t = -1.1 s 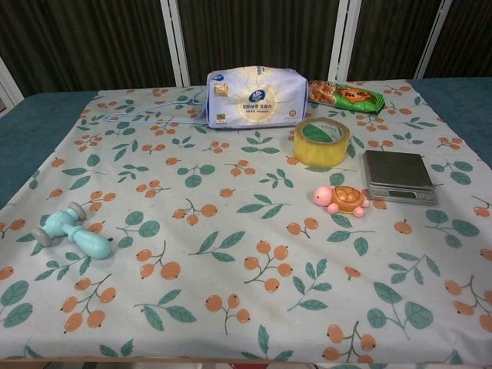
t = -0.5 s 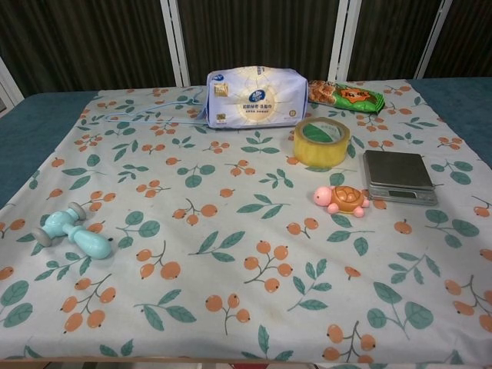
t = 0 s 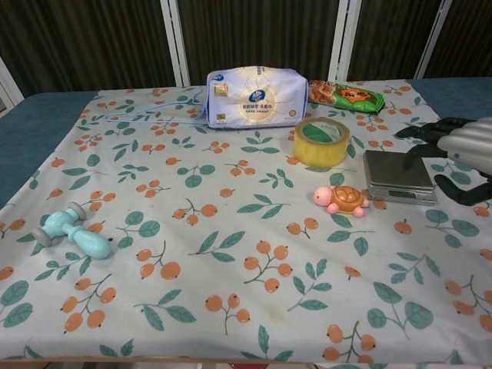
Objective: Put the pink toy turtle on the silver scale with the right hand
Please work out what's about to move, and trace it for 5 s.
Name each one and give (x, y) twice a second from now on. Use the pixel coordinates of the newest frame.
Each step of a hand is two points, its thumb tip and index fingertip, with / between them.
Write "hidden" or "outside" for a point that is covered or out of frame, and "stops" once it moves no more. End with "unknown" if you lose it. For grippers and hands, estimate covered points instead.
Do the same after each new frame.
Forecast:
pink toy turtle with orange shell: (341, 200) (341, 200) (341, 200) (341, 200) (341, 200) (341, 200) (342, 200) (349, 196) (371, 170) (407, 151) (402, 157)
right robot hand: (437, 178)/(406, 168) (414, 188)/(388, 182) (404, 193)/(380, 187) (399, 194)/(376, 191) (407, 188)/(382, 177) (397, 199)/(365, 150) (357, 214)/(332, 177) (355, 212)/(341, 184) (370, 183)/(364, 158) (409, 161)/(396, 129) (409, 163)/(383, 118)

